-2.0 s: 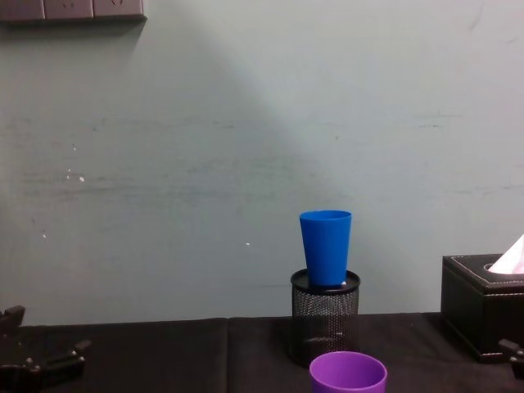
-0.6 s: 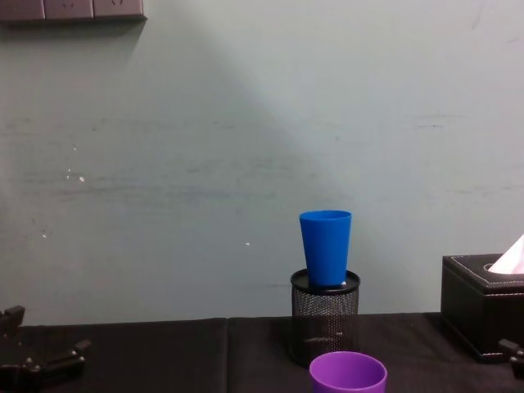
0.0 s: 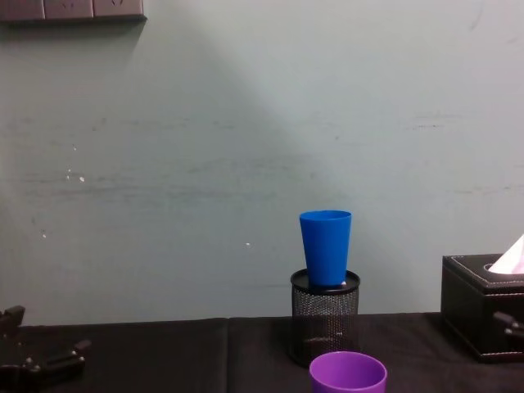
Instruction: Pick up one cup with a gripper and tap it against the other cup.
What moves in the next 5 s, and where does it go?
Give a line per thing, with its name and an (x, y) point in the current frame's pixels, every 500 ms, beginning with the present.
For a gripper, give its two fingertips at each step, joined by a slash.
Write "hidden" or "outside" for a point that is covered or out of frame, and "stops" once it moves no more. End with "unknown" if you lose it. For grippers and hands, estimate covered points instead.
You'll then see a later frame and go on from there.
purple plastic cup: (348, 391) (348, 391) (348, 391) (348, 391) (348, 391) (348, 391) (348, 391) (348, 383) (344, 335) (339, 289) (337, 271)
robot's right gripper: (497, 318)/outside (452, 362)/(502, 322) outside/(433, 382) outside/(396, 373) outside/(370, 363) outside/(352, 361) outside/(350, 363) (316, 389)/(348, 361) (310, 323)/(341, 299) (307, 259)/(338, 241) (302, 246)/(334, 229)

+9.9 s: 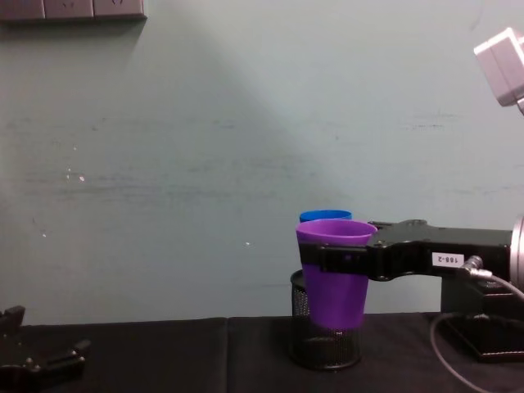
purple plastic cup: (337, 273) (337, 275) (338, 276) (338, 266) (339, 257) stops
robot's right gripper: (302, 251)/(334, 234) (305, 254)/(337, 238) (309, 257)/(340, 243) (307, 245)/(338, 235) (311, 234)/(343, 225) stops

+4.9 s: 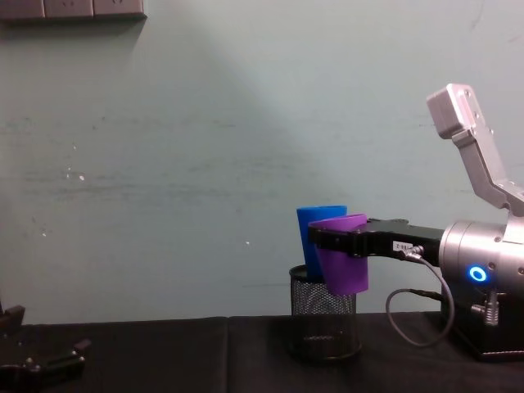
purple plastic cup: (341, 254) (341, 254) (341, 254) (344, 248) (358, 265) (377, 337) (380, 369) (379, 389) (383, 390) (385, 391) (388, 391)
robot's right gripper: (311, 233)/(343, 225) (311, 233)/(343, 225) (311, 233)/(343, 225) (311, 226)/(344, 218) (322, 230)/(355, 221) (341, 315)/(375, 297) (346, 367)/(379, 344) (345, 383)/(377, 359) (344, 383)/(381, 357) (341, 388)/(386, 354) (347, 355)/(394, 323)

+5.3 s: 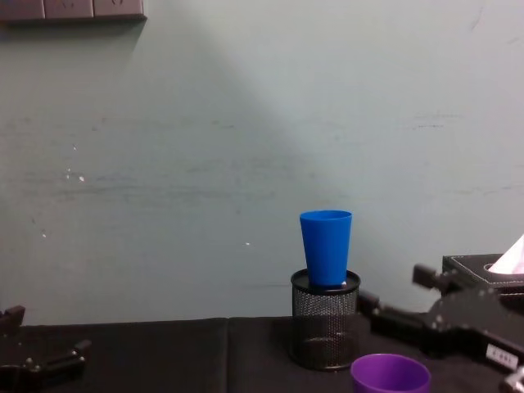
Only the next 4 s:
robot's right gripper: (360, 300)/(415, 271) (382, 276)/(443, 252) (378, 279)/(439, 254) (377, 279)/(437, 255) (383, 265)/(446, 241) (493, 249)/outside (498, 254)/outside stops

